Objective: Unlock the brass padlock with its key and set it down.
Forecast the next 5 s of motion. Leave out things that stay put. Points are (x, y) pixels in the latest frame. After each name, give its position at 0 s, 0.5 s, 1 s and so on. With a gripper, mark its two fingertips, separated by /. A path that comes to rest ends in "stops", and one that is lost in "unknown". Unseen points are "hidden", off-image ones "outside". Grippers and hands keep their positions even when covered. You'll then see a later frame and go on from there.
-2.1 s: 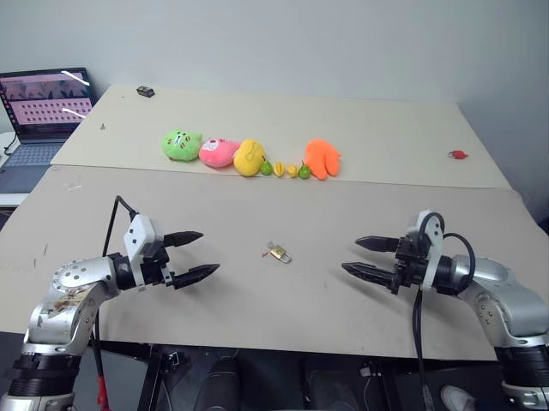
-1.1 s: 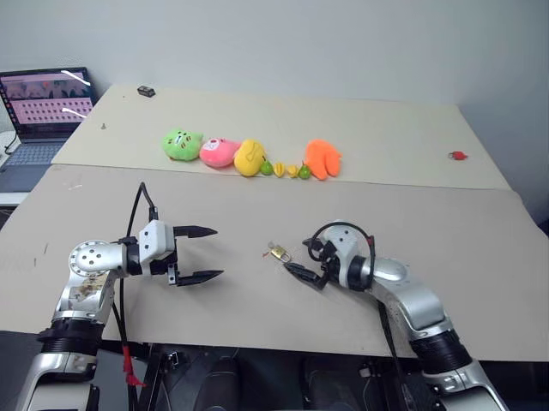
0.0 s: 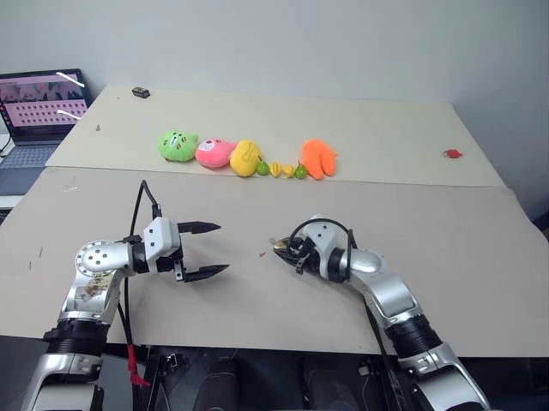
brass padlock: (282, 247) (292, 237) (290, 235) (287, 238) (287, 237) (286, 235) (286, 235) (287, 234) (287, 234) (287, 230) (288, 228)
small silver key: (273, 241) (281, 233) (275, 232) (271, 235) (273, 235) hidden (272, 231) hidden hidden hidden hidden
left gripper: (221, 227)/(230, 265) (234, 210)/(243, 242) (272, 231)/(270, 234) (276, 225)/(269, 231) (276, 233)/(271, 234) (279, 231)/(276, 233) (276, 231)/(273, 232) (275, 231)/(272, 232) (276, 228)/(274, 230) stops
right gripper: (280, 241)/(273, 249) (286, 231)/(283, 241) (283, 226)/(280, 242) (280, 228)/(276, 245) (279, 226)/(277, 244) (279, 224)/(275, 241) (279, 224)/(276, 241) (280, 224)/(276, 241) (280, 223)/(276, 241) (280, 221)/(277, 238) (281, 218)/(277, 235)

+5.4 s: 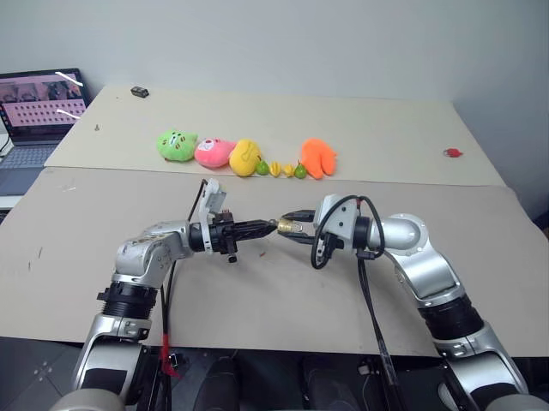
left gripper: (277, 224)/(276, 227) (278, 218)/(276, 219) (279, 218)/(276, 220) (277, 205)/(275, 210) (276, 189)/(274, 197) (268, 212)/(265, 218) (275, 219)/(270, 225) (272, 224)/(270, 228) (274, 226)/(273, 228) (276, 220)/(274, 223) (273, 222)/(271, 224)

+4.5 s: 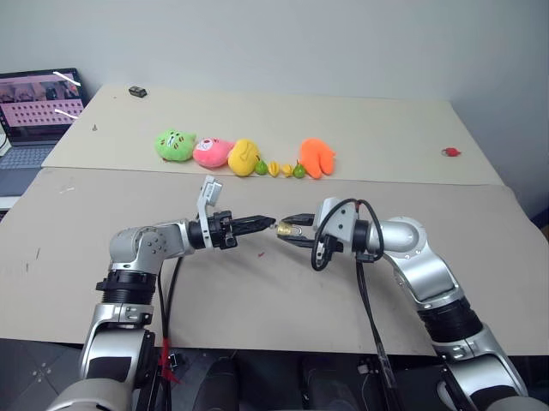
small silver key: (274, 226) (271, 226) hidden hidden hidden hidden hidden hidden hidden (262, 228) (264, 223)
left gripper: (276, 220)/(274, 223) (273, 222)/(271, 224) (270, 230)/(270, 232) (281, 227)/(278, 230) (285, 222)/(280, 226) (282, 222)/(278, 226) (277, 224)/(274, 227) (275, 225)/(273, 228) (277, 229)/(274, 232) (284, 238)/(280, 239) (287, 238)/(282, 240)
right gripper: (281, 220)/(277, 236) (278, 219)/(274, 235) (274, 224)/(270, 240) (277, 220)/(273, 236) (278, 218)/(274, 235) (277, 220)/(273, 236) (272, 221)/(269, 239) (270, 222)/(267, 240) (270, 222)/(266, 240) (270, 222)/(268, 239) (272, 217)/(270, 234)

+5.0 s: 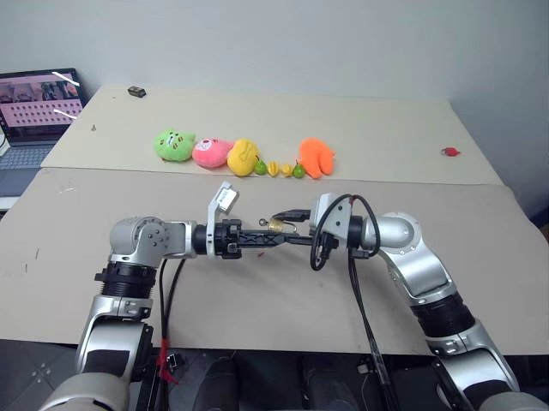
brass padlock: (280, 226) (284, 225) (292, 219) (301, 215) (302, 207) (297, 217) (289, 228) (288, 234) (289, 231) stops
small silver key: (264, 223) (268, 221) (277, 215) (286, 211) (286, 203) (281, 215) (275, 222) hidden hidden hidden hidden
left gripper: (287, 238)/(282, 240) (284, 235)/(280, 238) (279, 221)/(276, 227) (274, 218)/(272, 227) (278, 223)/(275, 231) (278, 222)/(275, 230) (282, 220)/(278, 229) (285, 220)/(280, 229) (284, 226)/(280, 232) stops
right gripper: (272, 217)/(270, 234) (276, 215)/(274, 232) (285, 210)/(282, 226) (294, 205)/(289, 222) (294, 197)/(290, 215) (288, 208)/(285, 226) (280, 218)/(277, 236) (279, 223)/(276, 241) (279, 221)/(276, 239) (283, 220)/(279, 236) (297, 222)/(295, 232)

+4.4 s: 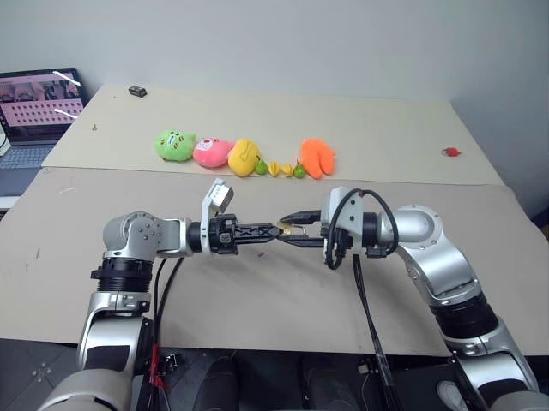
right gripper: (280, 220)/(276, 237) (294, 221)/(292, 233) (309, 222)/(308, 229) (314, 210)/(314, 212) (309, 210)/(309, 213) (303, 211)/(303, 214) (302, 210)/(302, 214) (302, 212)/(302, 215) (294, 222)/(294, 225) (299, 211)/(299, 216) (317, 204)/(317, 206)

